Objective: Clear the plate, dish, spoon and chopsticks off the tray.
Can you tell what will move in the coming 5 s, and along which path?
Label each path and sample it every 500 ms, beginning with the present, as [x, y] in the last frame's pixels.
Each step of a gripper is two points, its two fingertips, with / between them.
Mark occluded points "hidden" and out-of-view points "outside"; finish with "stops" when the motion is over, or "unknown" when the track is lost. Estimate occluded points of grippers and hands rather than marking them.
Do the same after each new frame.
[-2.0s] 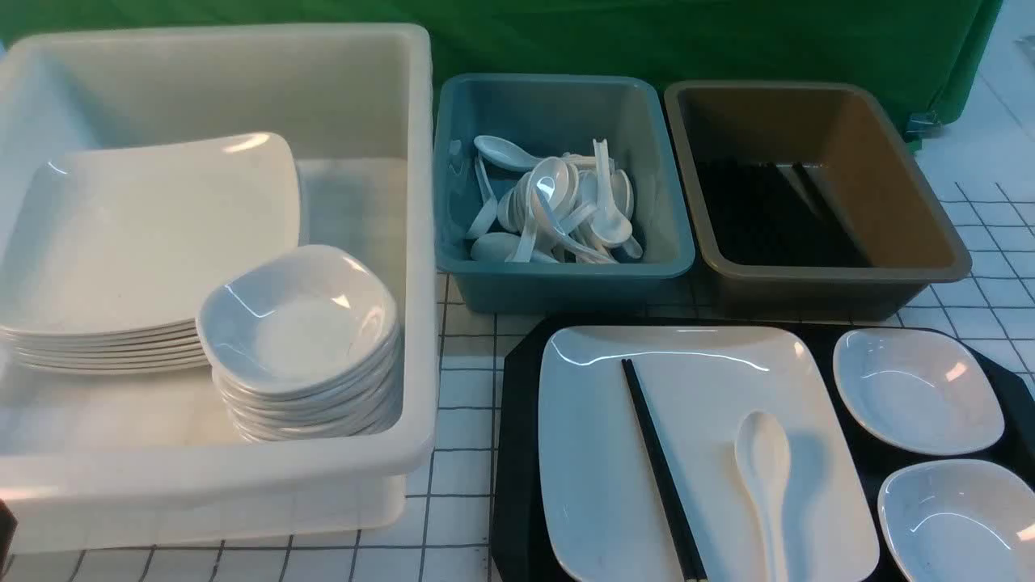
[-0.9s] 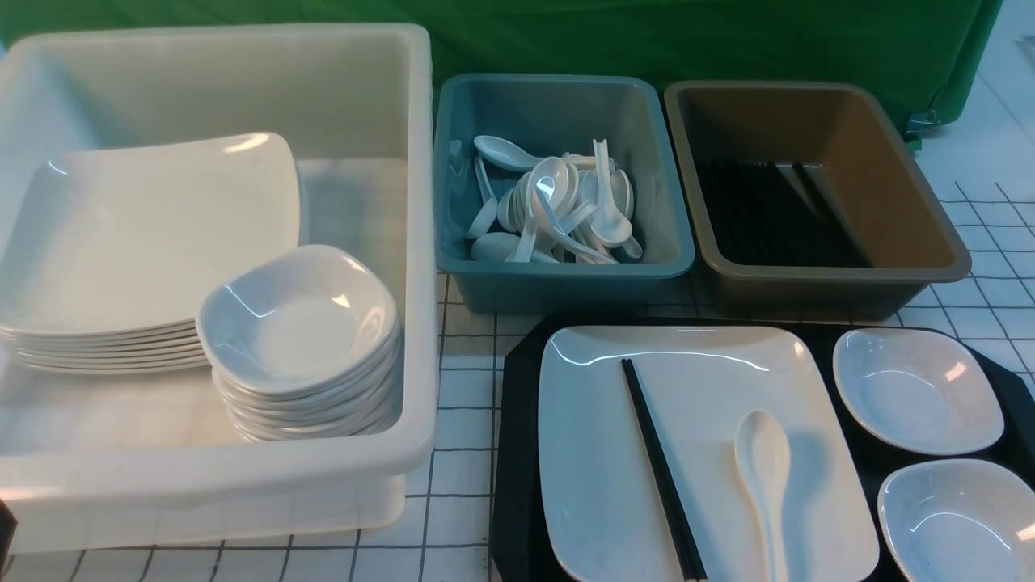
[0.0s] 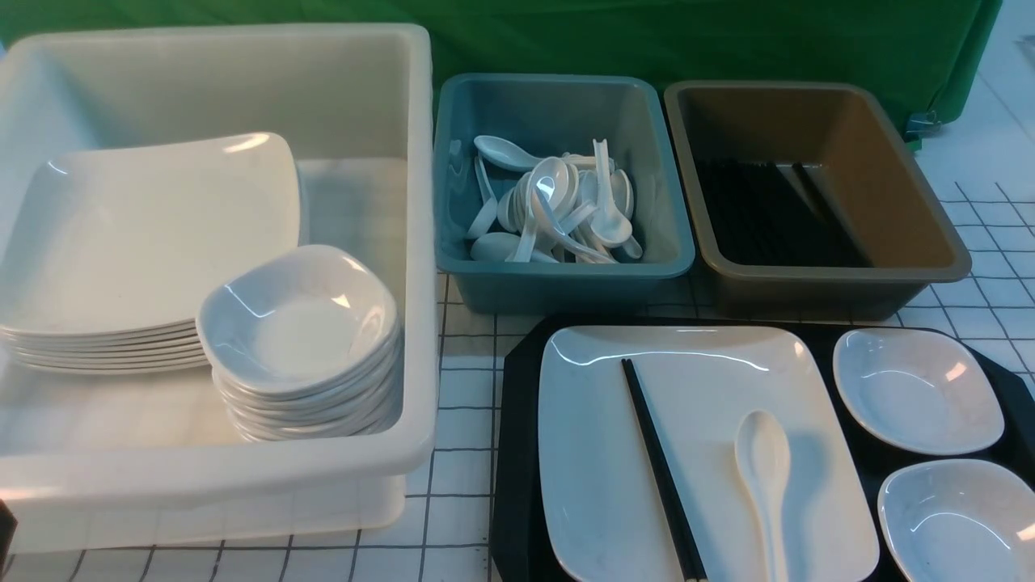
white soup spoon: [767, 490] [767, 490] [767, 490] [767, 490] [764, 481] [723, 346] [614, 160] [567, 168] [563, 197] stops
robot's right gripper: outside outside outside outside outside [765, 530]/[783, 525] [579, 200]/[595, 197] [564, 221]/[608, 219] [766, 219]/[772, 217] [753, 571]/[784, 561] outside

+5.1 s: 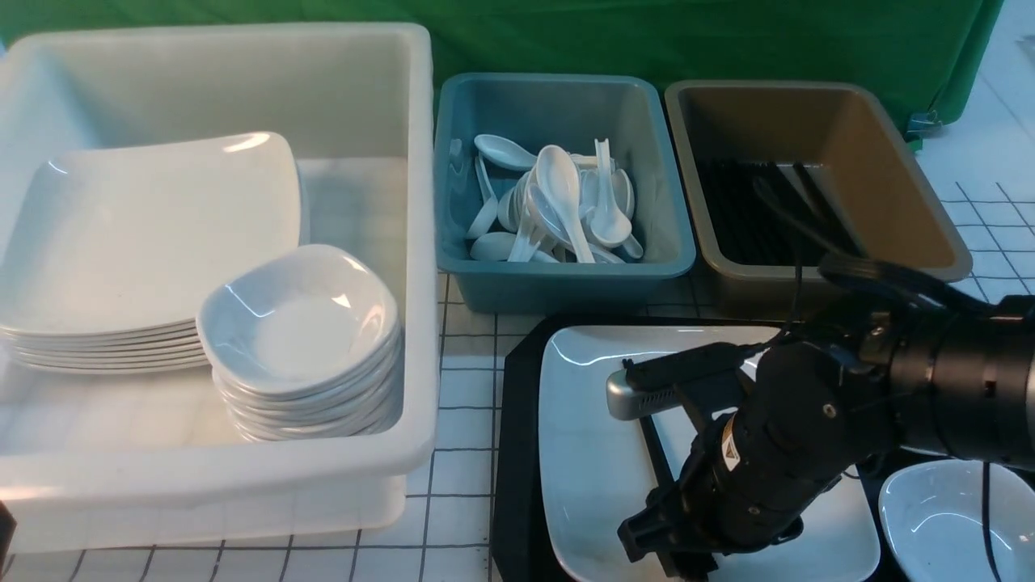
black chopsticks: [663, 470] [682, 460] [791, 373] [870, 261] [822, 234] [783, 212] stops
robot's left gripper: outside outside outside outside outside outside outside outside outside outside [136, 558]/[138, 557]
robot's right gripper: outside outside [822, 523]/[841, 517] [870, 321]/[888, 320] [773, 197]/[789, 198] [795, 208]/[815, 208] [1013, 138]/[1014, 138] outside outside outside outside

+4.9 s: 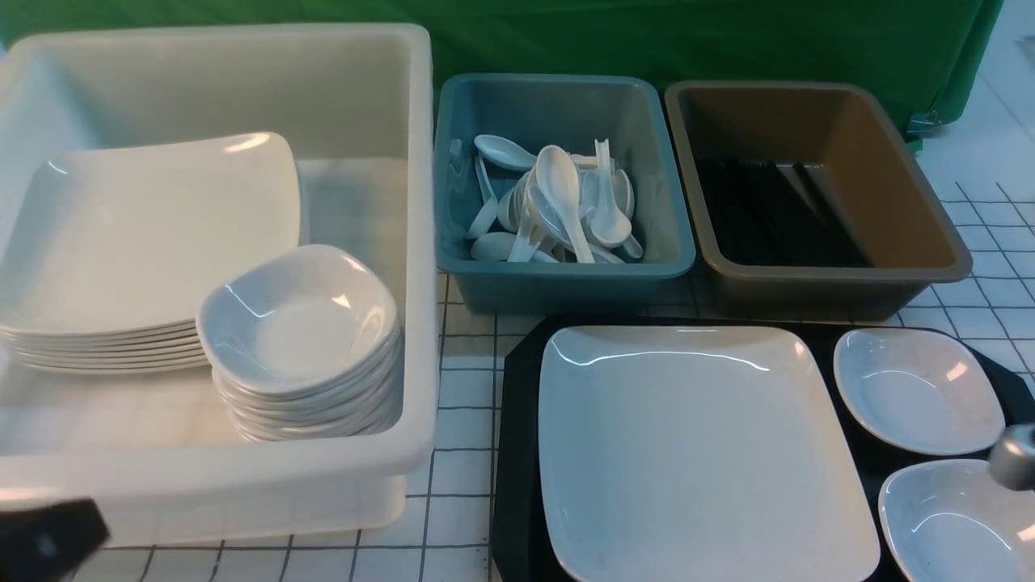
small white dish: [967, 529] hidden hidden hidden [310, 223] [296, 275] [289, 311] stops
small white dish: [919, 391] [921, 391] [923, 391] [923, 391] [923, 391] [923, 391] [923, 391] [923, 391] [923, 391] [928, 389] [951, 379]
robot's left gripper: [65, 506]/[68, 504] outside outside outside outside outside outside outside outside outside outside
robot's right gripper: outside outside outside outside [533, 349]/[535, 343] [299, 418]/[297, 399] [297, 411]/[292, 355] [451, 382]/[464, 299] [965, 347]/[966, 345] [928, 517]/[957, 469] [941, 518]/[950, 484]

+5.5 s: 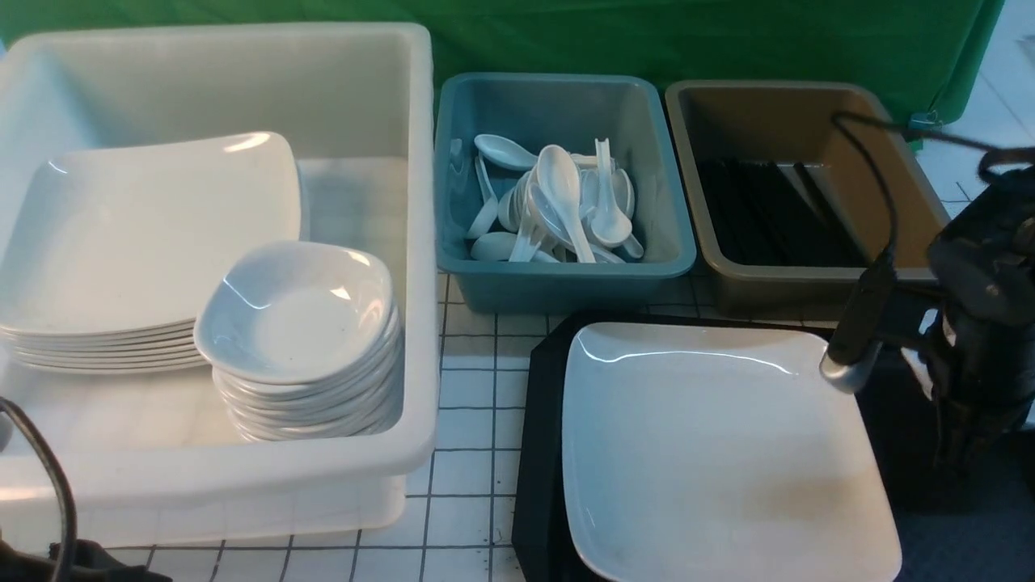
small white dish: [974, 369] [595, 233] [317, 242] [294, 296] stops
robot's left gripper: outside outside outside outside/[162, 580] outside/[162, 580] outside/[164, 580] [197, 562]/[230, 548] [243, 416]/[245, 416] [246, 453]/[246, 453] [473, 576]/[474, 576] [562, 568]/[595, 574]
robot's right gripper: [990, 477]/[992, 472] [783, 315]/[785, 309] [351, 392]/[352, 385] [320, 432]/[326, 381] [377, 366]/[390, 291] [843, 250]/[843, 248] outside outside outside outside outside

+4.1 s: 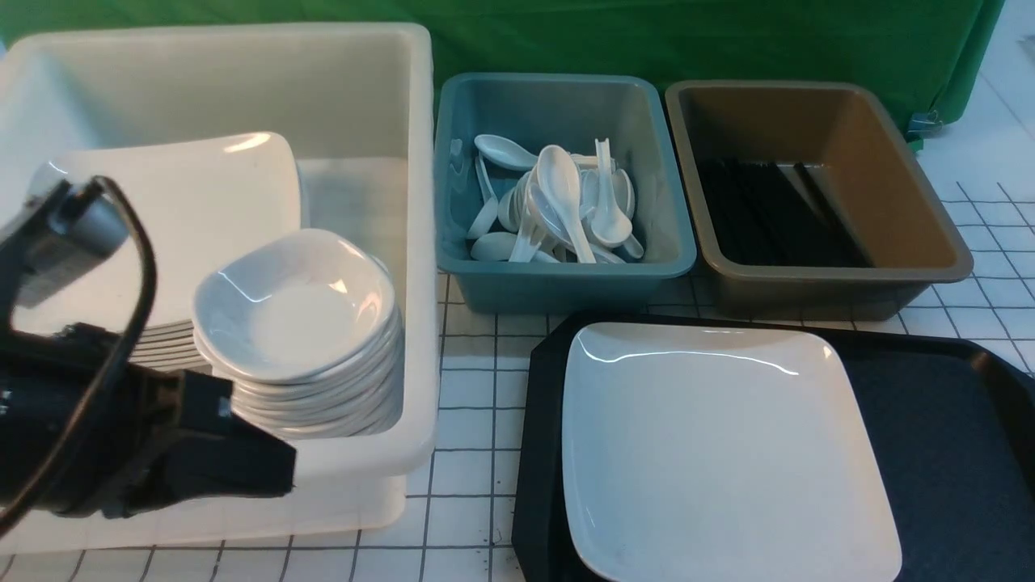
large white square plate: [726, 458] [726, 458] [726, 458] [726, 458] [755, 449] [758, 446] [784, 453] [794, 452] [801, 419] [660, 281] [265, 47]
robot's left gripper: [277, 461]/[277, 461] outside [574, 559]/[620, 563] [573, 566]/[631, 566] [614, 533]/[668, 532] [599, 487]/[651, 491] [635, 485]/[647, 483] [666, 398]/[670, 398] [665, 379]/[669, 379] [604, 217]/[609, 215] outside

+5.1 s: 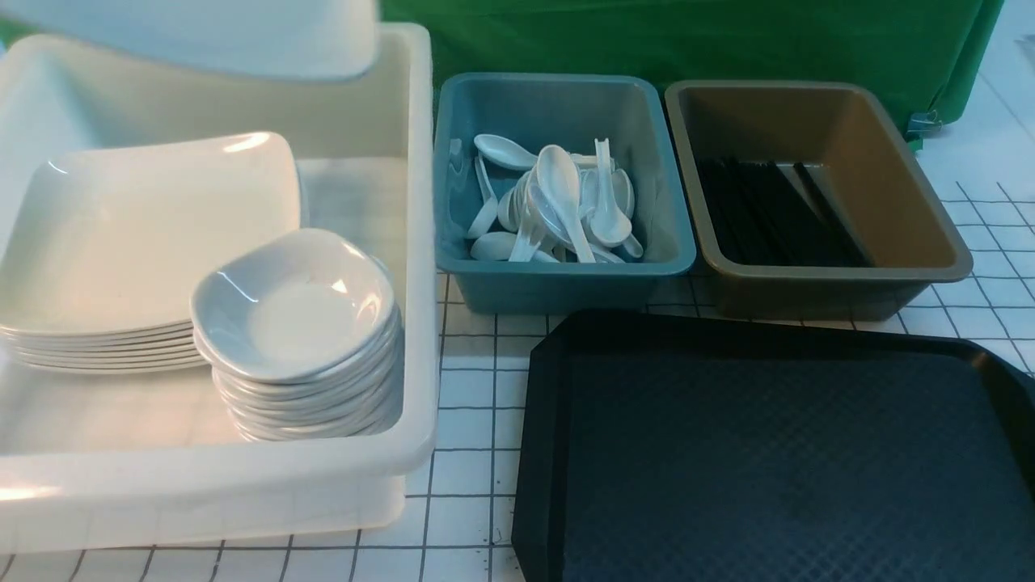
large white square plate: [186, 0] [146, 89] [106, 178] [131, 195] [146, 230] stops
robot's left gripper: outside outside outside outside outside [97, 152]/[98, 151] [187, 185]/[188, 185] [190, 184]/[191, 184] [191, 192]/[193, 192] [194, 211]/[195, 211] [193, 233]/[194, 233]
robot's right gripper: outside outside outside outside outside outside [1030, 485]/[1030, 484] [991, 564]/[991, 561] [990, 570]/[991, 558] outside outside

